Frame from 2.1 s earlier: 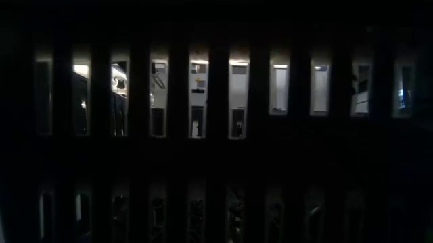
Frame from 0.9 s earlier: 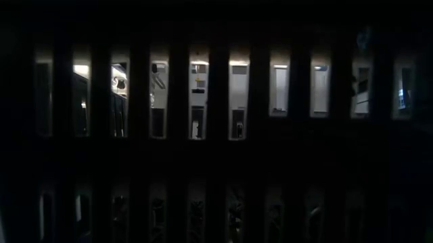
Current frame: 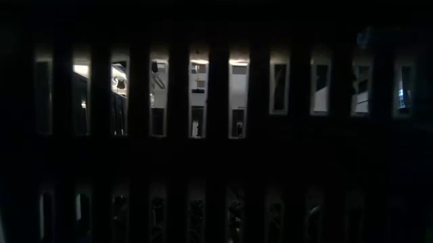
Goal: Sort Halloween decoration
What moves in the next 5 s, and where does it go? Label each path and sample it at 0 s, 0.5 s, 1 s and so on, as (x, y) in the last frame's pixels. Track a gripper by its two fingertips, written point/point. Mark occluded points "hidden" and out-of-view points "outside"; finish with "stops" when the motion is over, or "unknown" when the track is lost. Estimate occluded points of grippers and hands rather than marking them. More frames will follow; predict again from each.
black slotted plastic basket: (215, 125) (219, 128) (221, 130) (221, 130) (221, 130) (232, 135) (247, 142) (252, 147) (231, 148) (234, 148) (241, 147)
green toy spider: hidden hidden hidden hidden hidden hidden hidden (310, 181) (275, 174) (279, 174) (286, 175)
right gripper: outside outside outside outside outside outside outside (267, 131)/(276, 133) (248, 126)/(254, 129) (242, 102)/(248, 105) (260, 129)/(283, 135)

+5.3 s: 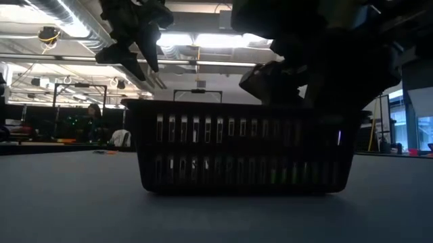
black slotted plastic basket: (246, 147) (246, 147) (248, 147) (240, 146) (225, 145) (216, 145) (215, 145) (214, 145) (214, 145) (214, 145) (209, 145)
green toy spider: (292, 175) (288, 175) (290, 175) hidden hidden hidden (223, 129) (223, 144) (222, 165) (221, 166) (210, 165)
right gripper: (274, 153)/(310, 161) (264, 159)/(288, 166) (272, 145)/(306, 154) (256, 163)/(279, 168) (240, 161)/(253, 165) (227, 146)/(235, 149) (216, 129)/(222, 132) (212, 126)/(221, 129) (216, 133)/(231, 139) (221, 153)/(240, 159) (218, 160)/(235, 166)

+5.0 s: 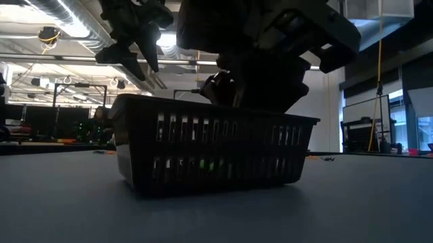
green toy spider: (210, 165) (210, 165) (200, 145) (196, 103) (202, 62) hidden hidden hidden hidden hidden hidden
left gripper: (143, 80)/(156, 72) (143, 80)/(156, 72) (143, 80)/(156, 72) (143, 80)/(156, 72) (143, 80)/(156, 72) (143, 80)/(156, 72) (143, 80)/(156, 72) (143, 80)/(156, 72) (145, 80)/(158, 71) (151, 78)/(164, 68) (152, 77)/(165, 68)
right gripper: (218, 160)/(235, 166) (220, 167)/(230, 170) (212, 145)/(219, 148) (207, 102)/(213, 105) (223, 88)/(228, 90) (260, 102)/(265, 105) (299, 51)/(305, 55) (332, 12)/(339, 16) (339, 26)/(346, 23) (338, 30)/(348, 24) (338, 30)/(348, 24)

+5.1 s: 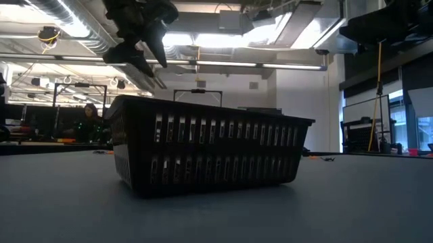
black toy spider: (99, 152) (99, 152) (99, 152) (99, 152) (99, 152) (99, 152) (99, 152) (101, 152) (105, 152) (108, 153) (108, 153)
left gripper: (152, 77)/(166, 68) (135, 88)/(150, 81) (118, 98)/(134, 94) (108, 116)/(126, 113) (100, 135)/(122, 133) (94, 148)/(118, 146) (93, 153)/(116, 152) (96, 153)/(110, 153) (101, 151)/(108, 151) (104, 147)/(112, 146) (106, 153)/(119, 151)

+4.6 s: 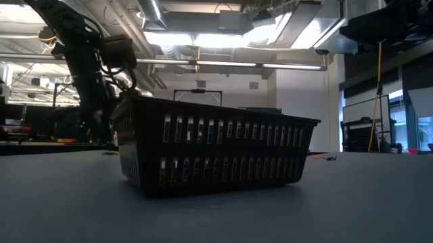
left gripper: (105, 146)/(112, 146) (106, 153)/(120, 151) (106, 155)/(118, 154) (107, 155)/(114, 155) (115, 143)/(121, 144) (124, 131)/(129, 132) (132, 138)/(138, 138) (141, 151)/(147, 151) (143, 149)/(155, 149) (140, 147)/(159, 147) (139, 151)/(156, 151)

